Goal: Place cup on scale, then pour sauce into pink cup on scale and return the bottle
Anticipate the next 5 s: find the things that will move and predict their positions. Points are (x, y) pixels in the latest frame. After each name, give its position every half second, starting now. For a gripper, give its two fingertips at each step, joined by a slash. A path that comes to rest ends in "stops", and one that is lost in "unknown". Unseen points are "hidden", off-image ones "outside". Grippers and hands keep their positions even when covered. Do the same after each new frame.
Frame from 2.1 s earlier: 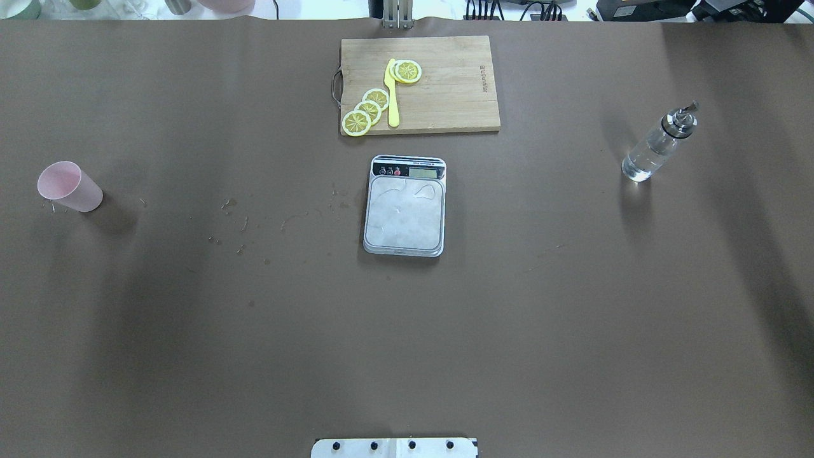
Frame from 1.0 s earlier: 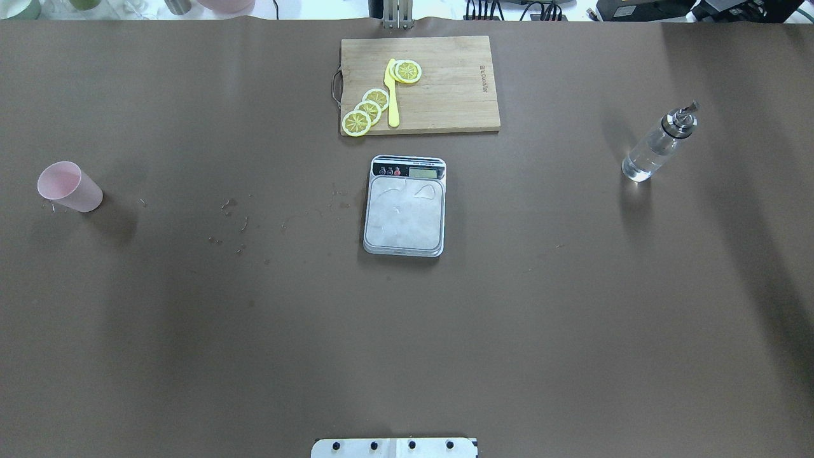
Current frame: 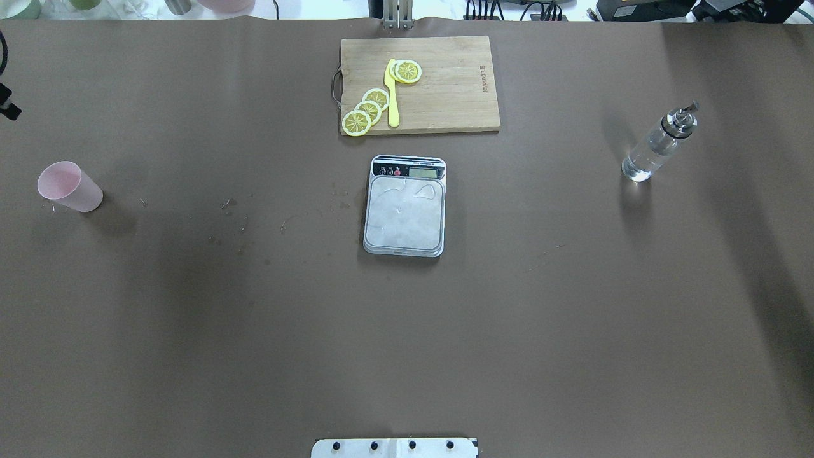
pink plastic cup: (70, 187) (70, 187) (70, 187) (70, 187) (70, 187) (70, 187) (70, 187) (91, 176) (138, 153) (189, 135) (259, 143)
robot's left gripper: outside/(14, 115) (4, 125)/(45, 135) (9, 136)/(49, 146) (10, 146)/(50, 157) (19, 161)/(57, 173) (24, 167)/(61, 179) (36, 172)/(61, 180) (55, 178)/(57, 178) (96, 147)/(97, 147) (170, 130)/(172, 130) (244, 142)/(245, 142)
robot's right gripper: outside outside outside outside outside outside outside outside outside outside (802, 160)/outside

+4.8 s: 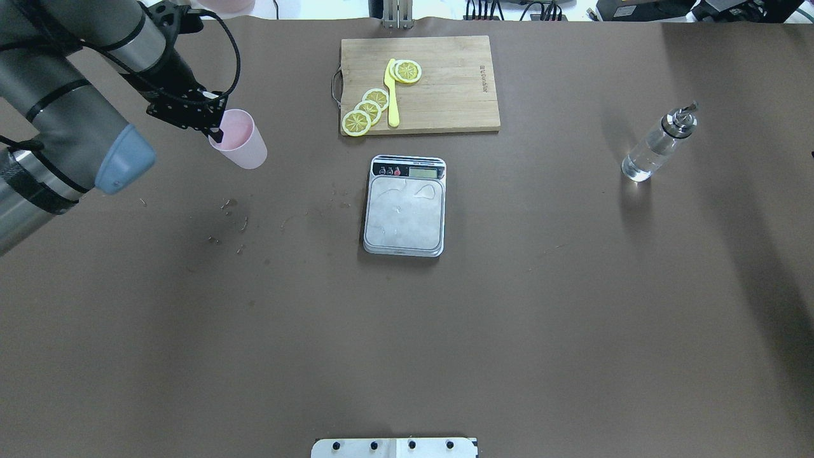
pink plastic cup: (238, 139) (303, 152) (362, 159) (387, 166) (398, 174) (402, 182) (407, 192) stops
robot's left gripper: (221, 138)/(222, 138) (284, 152)/(285, 152) (341, 159)/(342, 159) (369, 168)/(370, 167) (376, 173)/(377, 173) (378, 179)/(379, 179) (384, 191)/(385, 191) (380, 192)/(394, 191) (364, 183)/(413, 178) (352, 167)/(403, 162) (316, 157)/(369, 150)
robot's right gripper: outside (780, 155)/outside (749, 149)/(781, 130) (727, 145)/(758, 125) (719, 144)/(751, 123) (718, 144)/(749, 124) (716, 143)/(747, 122) (714, 142)/(745, 121) (714, 143)/(746, 122) (718, 153)/(747, 131) (708, 161)/(735, 136)

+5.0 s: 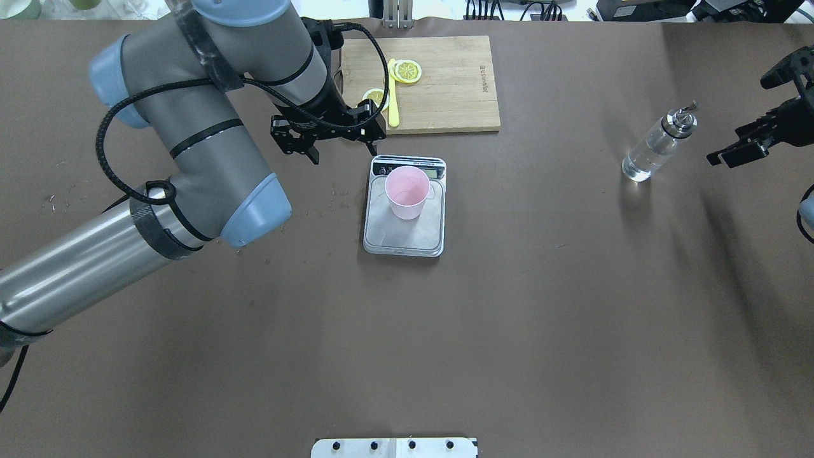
robot's left gripper: (318, 157)/(370, 150) (287, 153)/(339, 148) stops
robot's right gripper: (709, 161)/(736, 136) (694, 170)/(717, 143) (687, 172)/(711, 144) (679, 178)/(702, 150) (671, 179)/(694, 150) (662, 175)/(685, 145) (653, 168)/(678, 139) (650, 164)/(675, 136) (648, 160)/(673, 131) (644, 155)/(667, 130) (640, 152)/(660, 132)

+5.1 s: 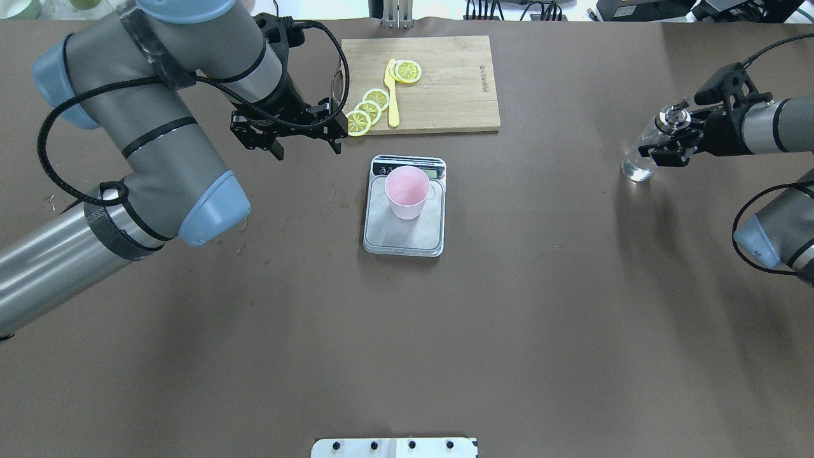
clear glass bottle with metal spout: (655, 142) (648, 141) (617, 134) (596, 126) (581, 126) (577, 130) (571, 121) hidden hidden hidden hidden
robot's left gripper: (284, 153)/(336, 148) (280, 150)/(332, 144) (218, 137)/(270, 138) (128, 111)/(179, 120) (28, 114)/(78, 126) outside/(30, 138) outside outside stops
robot's right gripper: (640, 151)/(659, 132) (634, 150)/(653, 132) (603, 141)/(623, 125) (575, 126)/(598, 109) (561, 139)/(586, 116) (561, 151)/(584, 122) (552, 136)/(570, 102) (519, 127)/(535, 90) (502, 117)/(516, 80) (492, 108)/(505, 70) (502, 99)/(512, 60)

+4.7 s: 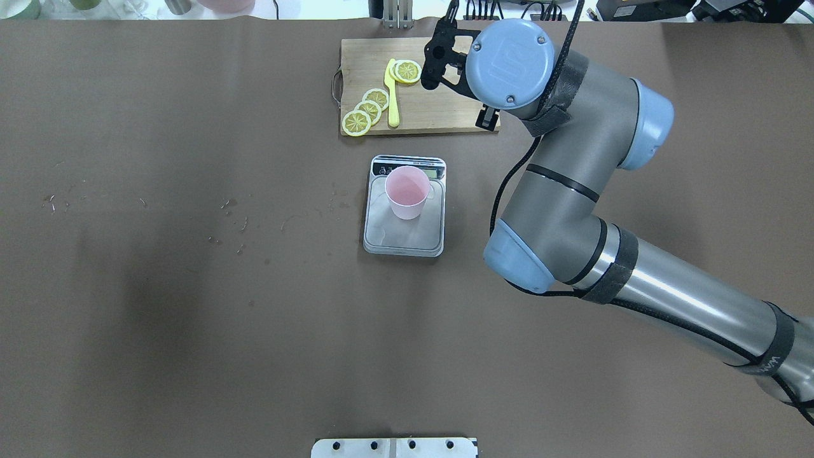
clear glass bottle with metal spout: hidden (511, 84) (507, 85) (501, 94) (495, 112) (489, 124) (486, 124) (483, 119) (483, 113) stops
robot's right gripper: (493, 103)/(507, 65) (507, 98)/(513, 59) (505, 107)/(506, 69) (504, 113)/(502, 75) (497, 129)/(492, 91) (494, 139)/(487, 103) (491, 137)/(482, 101) (489, 130)/(479, 93) (492, 122)/(481, 86) stops

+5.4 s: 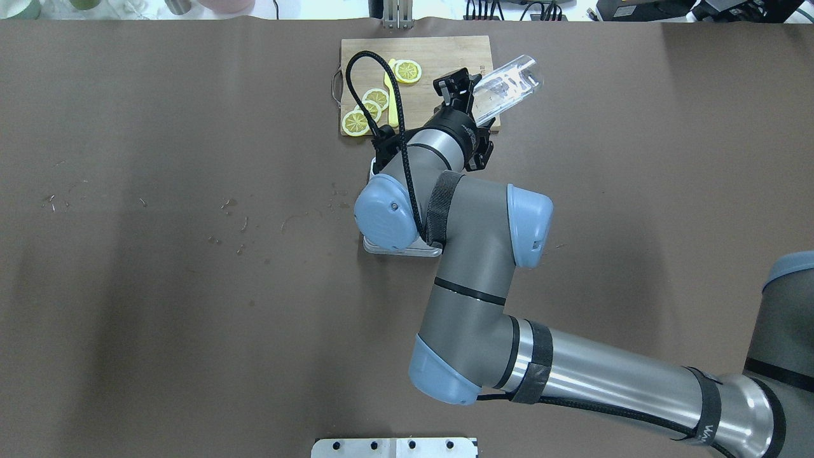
clear glass bottle with metal spout: (478, 109) hidden hidden hidden hidden (587, 88) (617, 84) (650, 87) (676, 97) (688, 103) (689, 107)
robot's right gripper: (488, 117)/(476, 82) (480, 118)/(475, 81) (488, 122)/(493, 85) (511, 116)/(526, 83) (550, 113)/(570, 84) (571, 104)/(595, 79) (597, 85)/(624, 66) (630, 95)/(657, 81) (656, 103)/(684, 92) (673, 110)/(700, 98) (670, 111)/(697, 99)

